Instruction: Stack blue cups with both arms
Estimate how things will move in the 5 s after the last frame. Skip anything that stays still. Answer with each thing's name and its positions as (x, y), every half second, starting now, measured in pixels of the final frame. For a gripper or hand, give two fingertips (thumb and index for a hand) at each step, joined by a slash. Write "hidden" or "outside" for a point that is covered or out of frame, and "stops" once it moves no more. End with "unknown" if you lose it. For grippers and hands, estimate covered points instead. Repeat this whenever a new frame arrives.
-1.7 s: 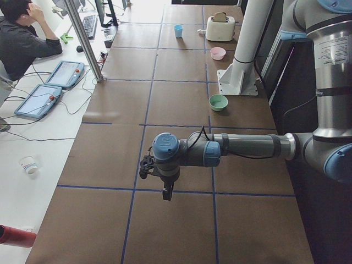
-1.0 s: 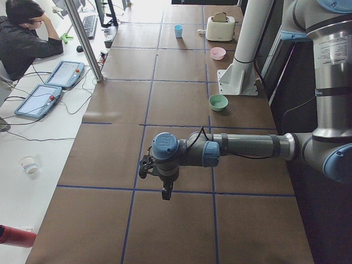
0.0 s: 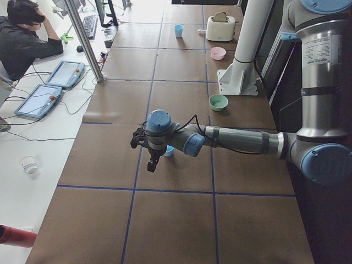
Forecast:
blue cup: (168, 149) (168, 149) (168, 149) hidden hidden hidden hidden hidden (174, 76) stops
robot's left gripper: (153, 170)/(160, 153) (161, 160)/(163, 145) (166, 161)/(168, 147) (169, 160)/(170, 150) (170, 150)/(170, 149) (163, 125)/(163, 125) (163, 95)/(163, 95) (171, 79)/(171, 79) (176, 78)/(176, 78) (177, 79)/(176, 72) (171, 87)/(173, 77)

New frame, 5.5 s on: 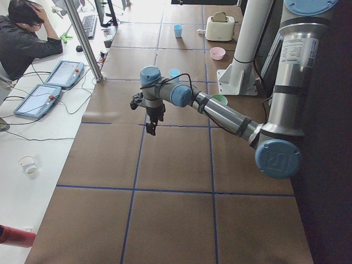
blue cup: (178, 31) (178, 31) (178, 31) (178, 31) (178, 31) (178, 31) (174, 36) (168, 43) (168, 50) (172, 58) (176, 66)
robot's left gripper: (155, 133)/(162, 120) (162, 180)/(168, 161) (165, 184)/(171, 165) (167, 184)/(172, 165) (167, 184)/(172, 165) (167, 184)/(172, 165) (167, 184)/(172, 165) (166, 184)/(172, 165) (170, 186)/(175, 167) stops
robot's right gripper: (178, 7)/(176, 4) (177, 9)/(175, 5) (174, 19)/(174, 14) (175, 26)/(174, 22) (177, 31)/(176, 26) (174, 32)/(174, 30) (172, 32)/(172, 32) (166, 40)/(166, 40) (167, 52)/(167, 52) (172, 60)/(172, 60) (176, 65)/(176, 64)

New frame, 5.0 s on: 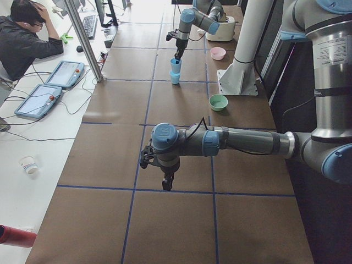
blue cup: (176, 65) (175, 70) (175, 74) stops
human hand: (39, 13)/(34, 6) (39, 13)/(34, 6) (39, 13)/(34, 6) (40, 13)/(35, 6) (40, 13)/(35, 6) (40, 13)/(36, 6) (41, 13)/(37, 6) (40, 13)/(36, 6) (37, 13)/(33, 6) (33, 14)/(28, 5) (30, 15)/(28, 8)
robot's left gripper: (170, 187)/(175, 168) (170, 187)/(175, 168) (170, 187)/(175, 168) (171, 190)/(175, 170) (173, 194)/(177, 174) stops
robot's right gripper: (176, 65)/(176, 64) (175, 66)/(177, 64) (168, 60)/(172, 55) (159, 44)/(162, 38) (160, 23)/(159, 18) (173, 11)/(171, 7) (179, 9)/(178, 5) stops

